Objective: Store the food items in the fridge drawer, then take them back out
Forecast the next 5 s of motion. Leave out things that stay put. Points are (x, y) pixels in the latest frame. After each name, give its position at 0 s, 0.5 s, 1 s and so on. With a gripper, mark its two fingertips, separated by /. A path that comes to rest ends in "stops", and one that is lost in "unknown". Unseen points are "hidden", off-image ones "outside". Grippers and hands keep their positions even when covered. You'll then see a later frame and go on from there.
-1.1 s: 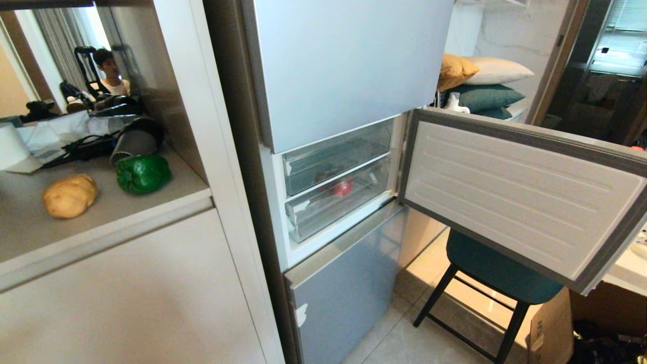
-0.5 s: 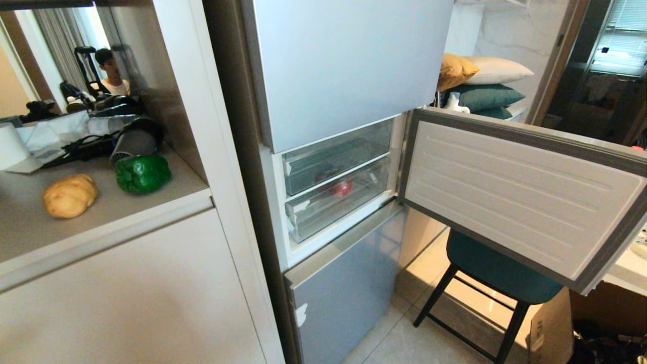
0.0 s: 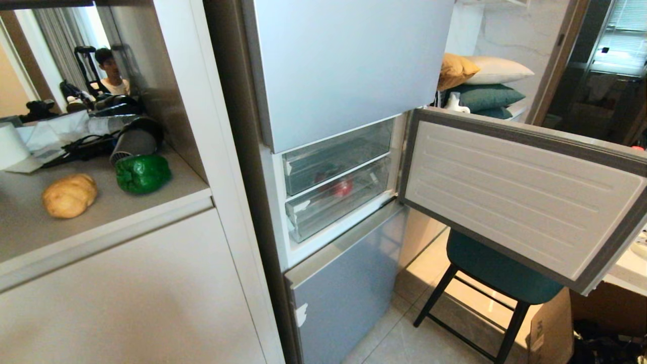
silver middle fridge door: (519, 192) (519, 192) (519, 192) (519, 192) (519, 192) (519, 192) (517, 200) (479, 208) (369, 200) (357, 195) (345, 190)
robot's right gripper: outside outside outside outside outside outside (626, 220)/(627, 220) (544, 219)/(544, 219) (482, 209)/(483, 209) (471, 212)/(471, 213) (501, 249)/(502, 250)

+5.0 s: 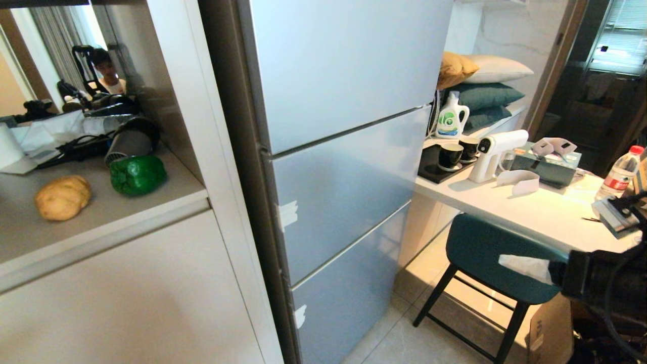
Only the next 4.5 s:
silver middle fridge door: (345, 190) (345, 190) (345, 190) (348, 190) (393, 190) (493, 211) (577, 236) (595, 266) (613, 296) (625, 315)
robot's right gripper: (501, 249)/(502, 250) (613, 358)/(614, 358) outside outside stops

